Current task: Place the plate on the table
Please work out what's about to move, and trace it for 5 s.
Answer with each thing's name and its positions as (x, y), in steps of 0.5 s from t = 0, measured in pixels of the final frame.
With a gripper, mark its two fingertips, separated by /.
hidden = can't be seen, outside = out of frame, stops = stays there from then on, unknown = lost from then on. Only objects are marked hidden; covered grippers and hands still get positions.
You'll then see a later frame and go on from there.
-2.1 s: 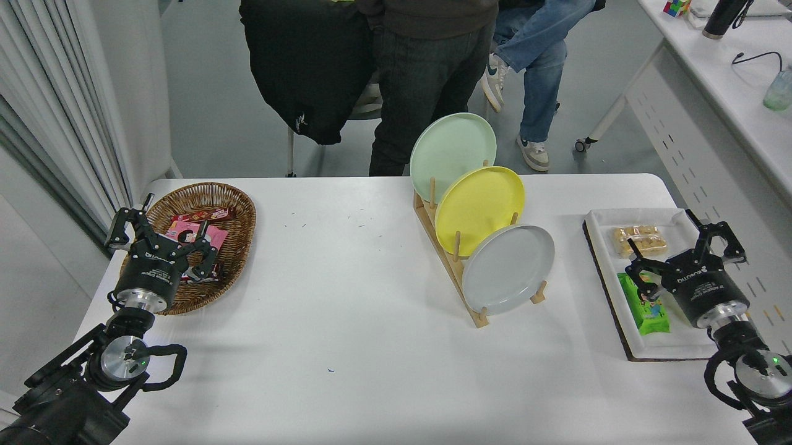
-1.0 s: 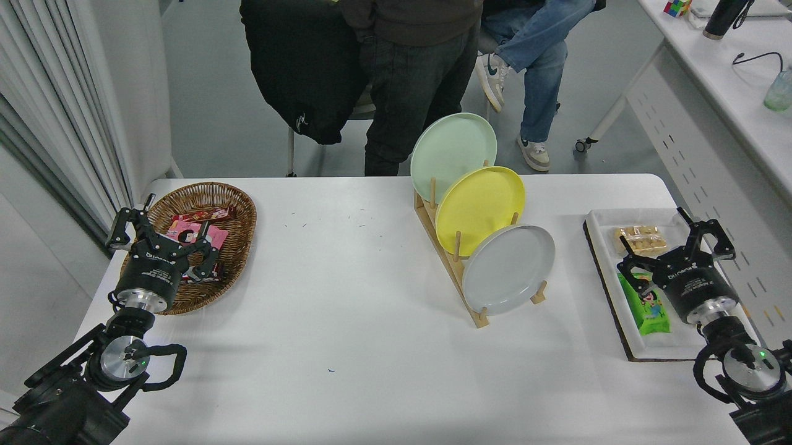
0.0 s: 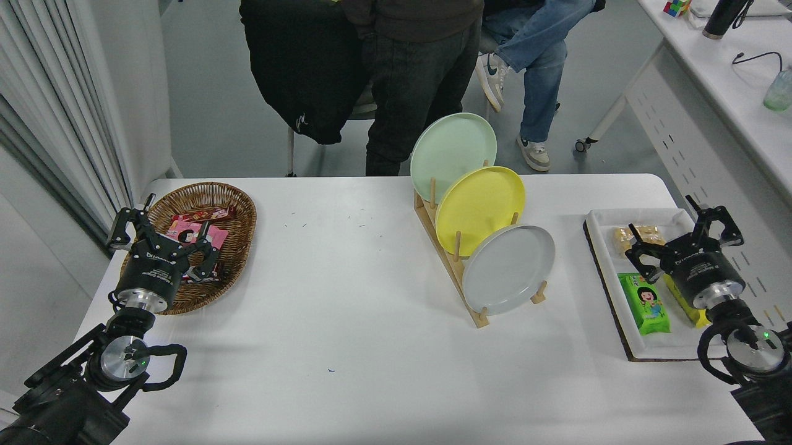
robot's right gripper: (693, 200)/(640, 225) (684, 186)/(641, 223) (647, 183)/(628, 232) (649, 173)/(638, 225) (632, 172)/(636, 222) (606, 160)/(612, 209) (555, 192)/(566, 241) (534, 216)/(548, 265) (534, 186)/(546, 236) (517, 189)/(527, 239) (516, 197)/(521, 241)

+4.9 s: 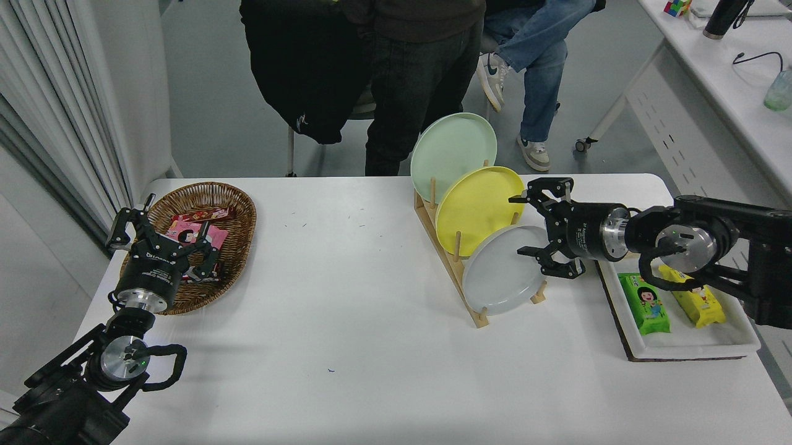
robot's right gripper: (516, 195)/(522, 241) (515, 198)/(518, 237) (516, 201)/(519, 235) (518, 203)/(521, 228) (515, 201)/(518, 226) (512, 212)/(514, 228) (512, 212)/(513, 228) (512, 216)/(512, 227) (511, 218)/(511, 223) stops

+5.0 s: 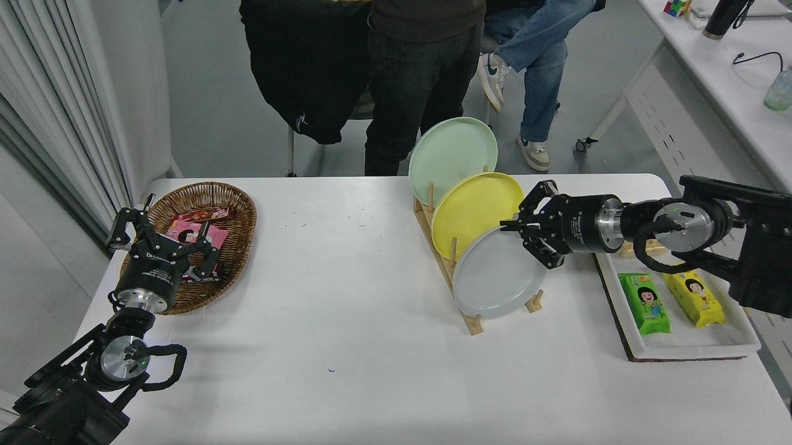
gray plate: (500, 272) (496, 252) (503, 240) (498, 203) (483, 190) (470, 175) (453, 179) (425, 201) (410, 235) (379, 298) (357, 311)
robot's right gripper: (506, 220)/(506, 220) (503, 194)/(503, 194) (508, 180)/(508, 180) (504, 138)/(504, 138) (485, 117)/(485, 117) (473, 103)/(473, 103) (462, 97)/(462, 97) (428, 124)/(428, 124) (406, 171)/(406, 171) (375, 234)/(375, 234) (359, 250)/(359, 250)

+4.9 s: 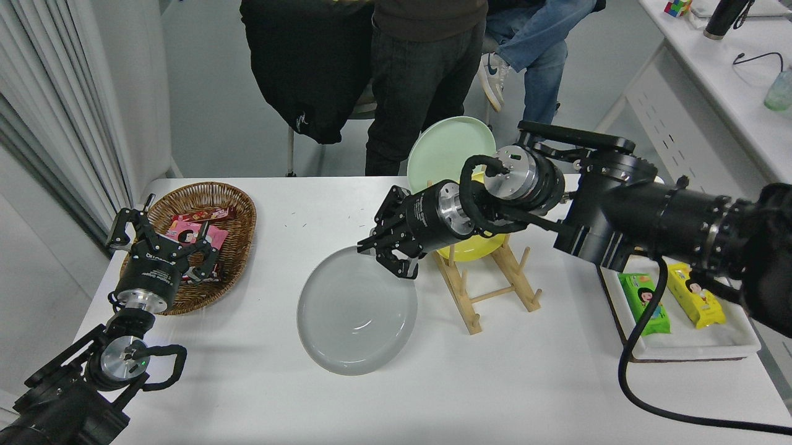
gray plate: (358, 310) (353, 315) (368, 321) (380, 324) (376, 319) (379, 331) (376, 349) (370, 358) (371, 360) (374, 361) (377, 365)
robot's right gripper: (364, 247)/(364, 247) (374, 259)/(374, 259) (394, 270)/(394, 270) (413, 278)/(413, 278) (407, 270)/(407, 270) (413, 289)/(413, 289) (409, 302)/(409, 302) (402, 311)/(402, 311) (403, 313)/(403, 313) (406, 315)/(406, 315) (410, 320)/(410, 320)

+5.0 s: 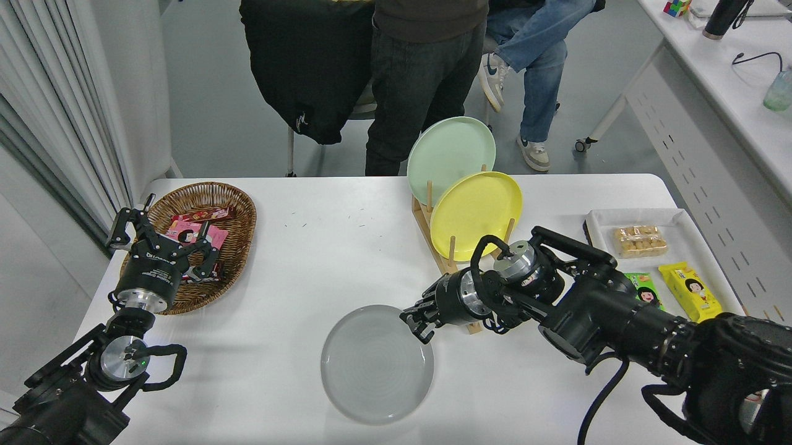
robot's right gripper: (410, 320)/(410, 320) (411, 319)/(411, 319) (415, 311)/(406, 324) (423, 299)/(401, 332) (419, 277)/(399, 318) (395, 237)/(383, 286) (373, 186)/(373, 241) (432, 77)/(434, 135) outside/(495, 19) outside/(570, 7) outside/(607, 48)

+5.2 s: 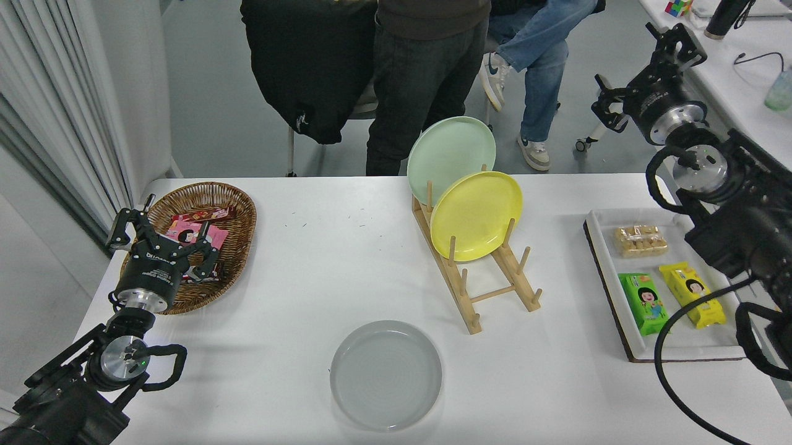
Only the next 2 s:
robot's right gripper: (658, 25)/(609, 72) (677, 93)/(623, 128) (665, 137)/(613, 170) (650, 146)/(599, 178) (648, 153)/(598, 184)

